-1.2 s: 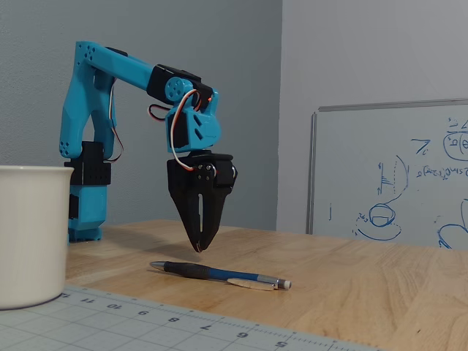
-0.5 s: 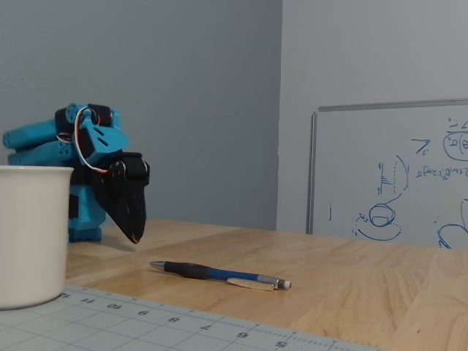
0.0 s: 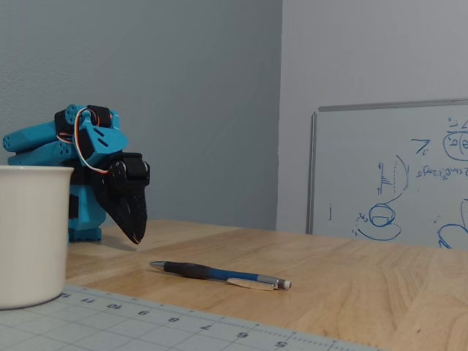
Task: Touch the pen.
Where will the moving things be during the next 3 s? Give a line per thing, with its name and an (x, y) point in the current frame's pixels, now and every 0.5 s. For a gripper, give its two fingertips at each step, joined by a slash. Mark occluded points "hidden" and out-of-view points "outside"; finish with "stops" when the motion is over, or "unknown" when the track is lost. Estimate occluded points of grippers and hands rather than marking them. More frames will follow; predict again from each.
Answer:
black robot gripper: (137, 244)/(140, 242) (164, 213)/(167, 210) (182, 227)/(184, 224) (190, 260)/(192, 258) (194, 265)/(197, 263) stops

